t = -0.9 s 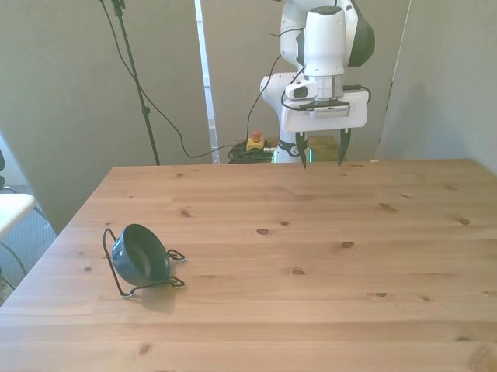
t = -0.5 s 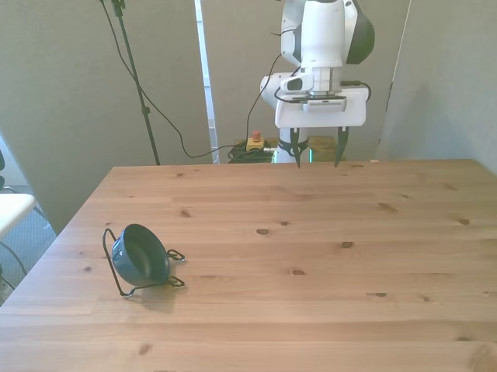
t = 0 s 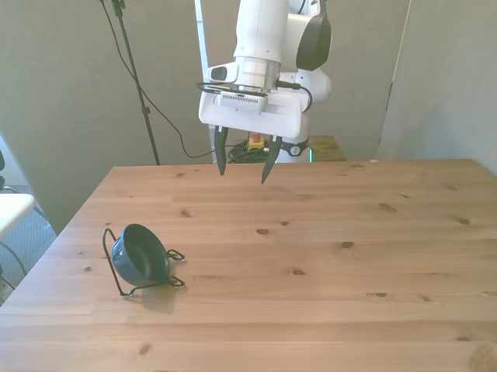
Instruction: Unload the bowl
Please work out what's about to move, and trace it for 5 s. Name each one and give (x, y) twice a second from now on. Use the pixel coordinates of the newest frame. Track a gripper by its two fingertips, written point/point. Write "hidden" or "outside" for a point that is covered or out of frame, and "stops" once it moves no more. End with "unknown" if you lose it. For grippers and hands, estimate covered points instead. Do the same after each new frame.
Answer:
blue bowl: (141, 256) (141, 256) (141, 256) (141, 256) (141, 256) (141, 256) (141, 256) (183, 249) (237, 241) (290, 233) (302, 247)
robot gripper: (222, 176)/(262, 184) (178, 184)/(213, 202) (141, 207)/(173, 230) (122, 218)/(154, 242) (114, 220)/(147, 244) (114, 225)/(140, 244) (117, 229)/(131, 239) (158, 229)/(168, 234) (208, 227)/(215, 230) (259, 226)/(262, 226) (271, 246)/(275, 245)

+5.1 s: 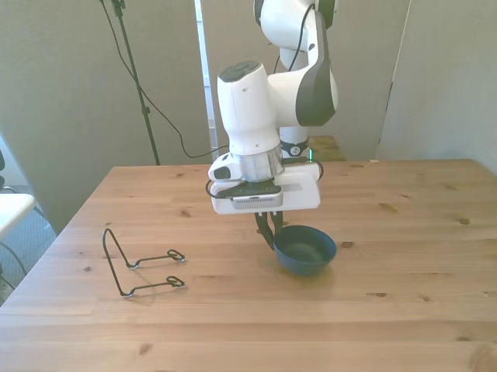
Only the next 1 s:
robot gripper: (273, 250)/(277, 249) (265, 257)/(272, 256) (238, 239)/(260, 239)

